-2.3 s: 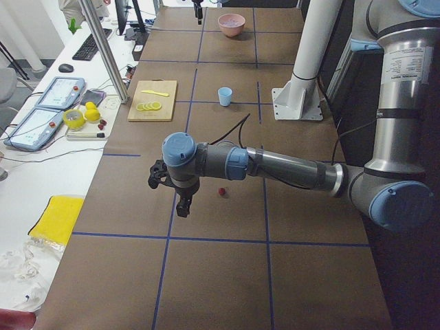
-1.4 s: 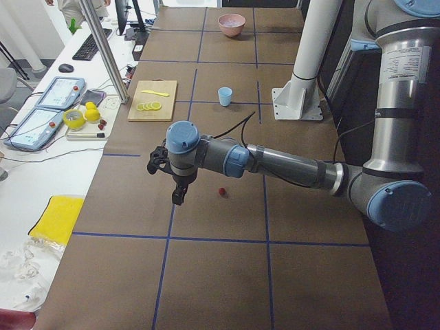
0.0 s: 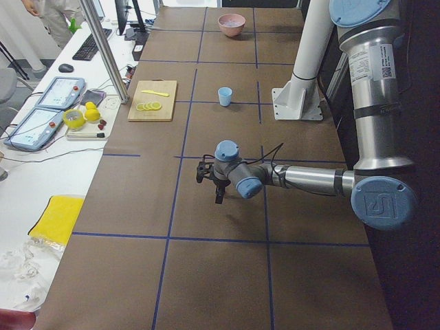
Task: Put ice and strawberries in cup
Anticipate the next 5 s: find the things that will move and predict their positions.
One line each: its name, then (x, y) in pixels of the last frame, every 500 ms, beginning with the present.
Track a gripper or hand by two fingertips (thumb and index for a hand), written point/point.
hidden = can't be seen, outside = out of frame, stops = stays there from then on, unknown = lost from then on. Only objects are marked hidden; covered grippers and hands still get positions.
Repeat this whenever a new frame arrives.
small red strawberry: hidden hidden hidden hidden (222, 191) (220, 173) (218, 149) (215, 125) (217, 108) (220, 93) hidden
robot's left gripper: (218, 202)/(221, 184) (222, 202)/(224, 185) (219, 199)/(223, 182) (219, 199)/(222, 183) (220, 196)/(222, 189) (220, 191)/(221, 186) (219, 167)/(220, 162) (214, 128)/(215, 123) (218, 105)/(220, 101) (219, 94)/(220, 90) (223, 89)/(224, 86)

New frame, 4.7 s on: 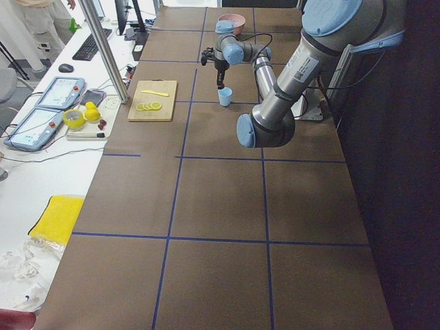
human hand on the right: (70, 7)/(73, 10) (67, 6)/(70, 9) (67, 6)/(70, 9) (68, 6)/(71, 8) (68, 6)/(70, 8) (66, 6)/(69, 9) (65, 6)/(68, 9) (65, 6)/(68, 9) (65, 8)/(68, 10) (65, 14)/(68, 16) (65, 20)/(69, 21)
robot's left gripper: (220, 90)/(221, 87) (224, 89)/(225, 86) (224, 91)/(226, 82) (220, 97)/(225, 86) (198, 122)/(208, 111) (178, 164)/(192, 149) (188, 219)/(198, 197) (192, 242)/(199, 217) (194, 246)/(200, 220) stops

